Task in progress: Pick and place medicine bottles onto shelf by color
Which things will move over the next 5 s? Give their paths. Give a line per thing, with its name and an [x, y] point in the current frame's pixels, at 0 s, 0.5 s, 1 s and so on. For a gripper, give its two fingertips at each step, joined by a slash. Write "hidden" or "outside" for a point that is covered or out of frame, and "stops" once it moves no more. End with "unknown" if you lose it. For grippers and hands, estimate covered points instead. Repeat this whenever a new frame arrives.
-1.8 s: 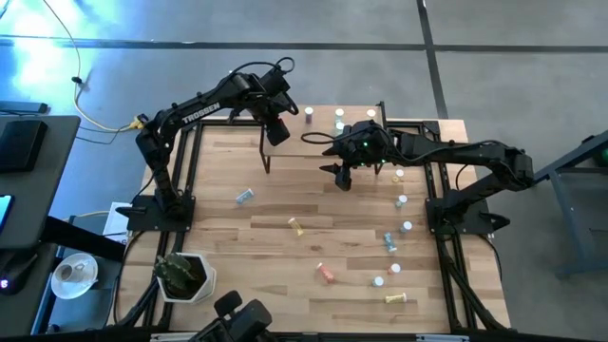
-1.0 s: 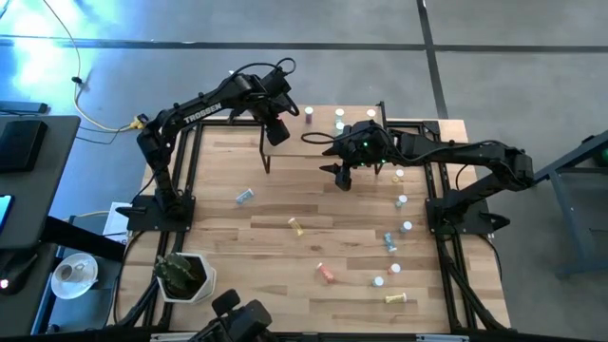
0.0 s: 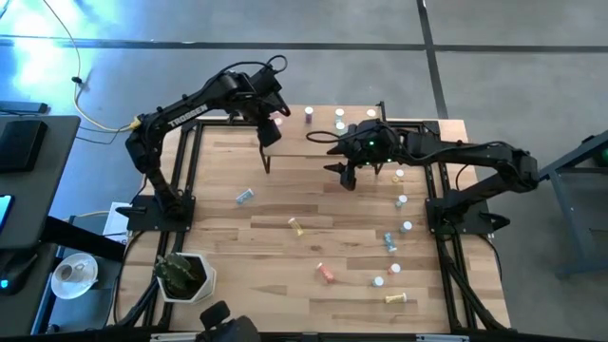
robot's left gripper: [267, 122]/[271, 130] [281, 137]/[284, 146] [288, 159]/[290, 169] [291, 173]/[292, 182] [291, 179]/[292, 188] [295, 184]/[295, 194] stops
robot's right gripper: [325, 166]/[327, 154] [344, 161]/[347, 148] [351, 173]/[355, 161] [362, 176]/[368, 166] [380, 161]/[388, 153] [404, 134]/[416, 131] [415, 144]/[427, 144] [415, 153]/[427, 154] [405, 160]/[416, 164] [402, 166]/[413, 170] [397, 167]/[408, 171]

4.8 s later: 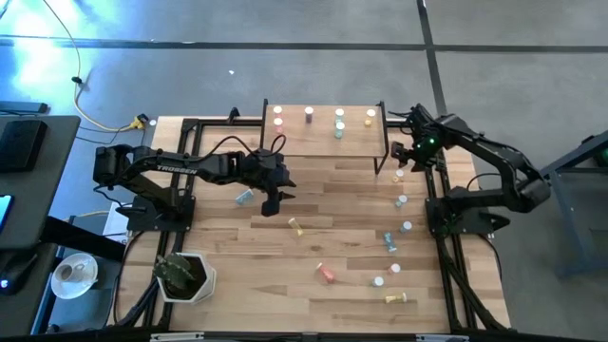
robot's right gripper: [399, 168]/[410, 172] [396, 169]/[407, 173] [394, 171]/[405, 175] [395, 171]/[407, 175] [395, 171]/[407, 174] [395, 173]/[406, 175] [397, 174]/[404, 175] [399, 176]/[406, 176] [401, 173]/[408, 174] [404, 163]/[411, 164] [410, 138]/[417, 139]

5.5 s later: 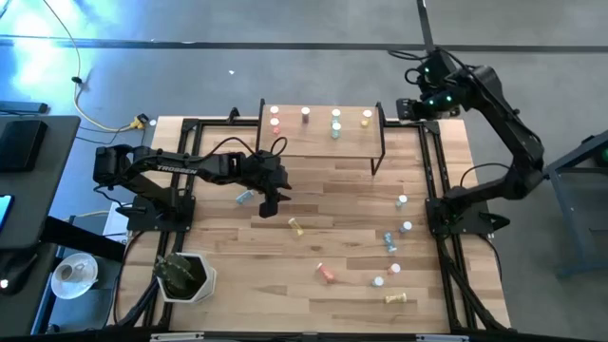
robot's left gripper: [291, 190]/[290, 199] [291, 190]/[290, 199] [291, 190]/[290, 199] [291, 190]/[290, 199] [291, 190]/[290, 199] [290, 190]/[290, 199] [290, 190]/[290, 199] [290, 190]/[289, 199] [290, 190]/[289, 199] [289, 183]/[289, 192] [279, 182]/[280, 191]
robot's right gripper: [407, 118]/[414, 118] [389, 116]/[397, 114] [374, 125]/[381, 123] [367, 130]/[374, 128] [366, 131]/[372, 129] [365, 132]/[371, 130] [365, 131]/[372, 128] [364, 131]/[373, 127] [363, 121]/[372, 117] [348, 135]/[353, 126] [346, 172]/[350, 163]

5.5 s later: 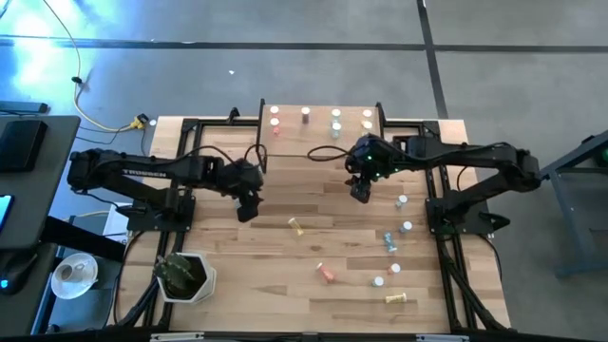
blue medicine bottle: hidden hidden hidden hidden hidden hidden hidden hidden [294, 180] [294, 173] [294, 166]
robot's left gripper: [260, 192]/[262, 201] [249, 199]/[252, 208] [240, 198]/[244, 206] [239, 196]/[244, 203] [240, 198]/[244, 205] [242, 200]/[246, 206] [244, 201]/[246, 206] [266, 199]/[268, 204] [289, 187]/[289, 193] [296, 173]/[296, 179] [297, 165]/[298, 172]
robot's right gripper: [346, 182]/[349, 173] [344, 183]/[348, 174] [344, 183]/[347, 174] [342, 183]/[345, 173] [341, 182]/[344, 173] [341, 182]/[344, 173] [341, 182]/[344, 172] [334, 183]/[336, 174] [325, 179]/[327, 169] [317, 171]/[317, 159] [306, 176]/[304, 160]

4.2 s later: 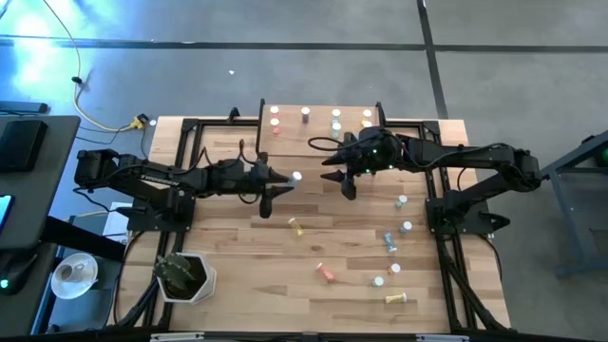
blue medicine bottle: [294, 180] [294, 168] [294, 164] [294, 157] [294, 156] [294, 157] [294, 156] [295, 155] [299, 155] [302, 173] [304, 204]
robot's left gripper: [294, 181]/[294, 187] [296, 168]/[297, 175] [297, 163]/[298, 170] [297, 156]/[298, 163] [298, 156]/[299, 163] [298, 156]/[299, 163] [298, 156]/[299, 163] [298, 154]/[299, 162] [295, 153]/[299, 166] [294, 176]/[295, 189] [288, 199]/[289, 208]
robot's right gripper: [321, 176]/[322, 165] [314, 172]/[314, 156] [303, 174]/[301, 157] [296, 169]/[296, 152] [295, 166]/[294, 149] [291, 167]/[290, 151] [291, 163]/[291, 155] [291, 160]/[291, 153] [295, 156]/[295, 150] [306, 176]/[307, 171] [305, 212]/[305, 208]

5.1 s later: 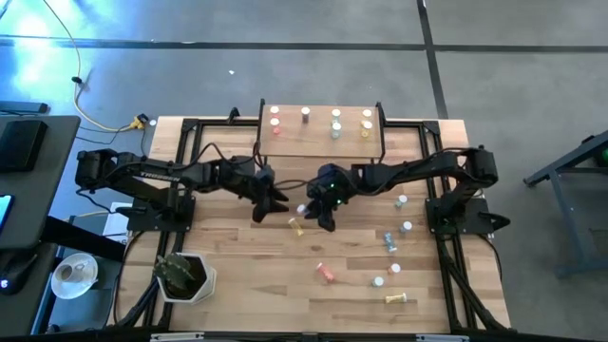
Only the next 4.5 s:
robot's left gripper: [288, 201]/[288, 210] [289, 208]/[289, 216] [293, 199]/[293, 208] [289, 198]/[288, 209] [298, 204]/[297, 215] [300, 205]/[299, 214] [300, 207]/[299, 213] [300, 207]/[299, 213] [300, 207]/[299, 213] [301, 193]/[301, 199]
robot's right gripper: [305, 218]/[305, 213] [301, 226]/[300, 221] [301, 225]/[300, 221] [301, 219]/[301, 214] [301, 218]/[301, 213] [301, 217]/[301, 213] [300, 215]/[300, 211] [299, 214]/[299, 208] [303, 212]/[304, 202] [316, 201]/[316, 189]

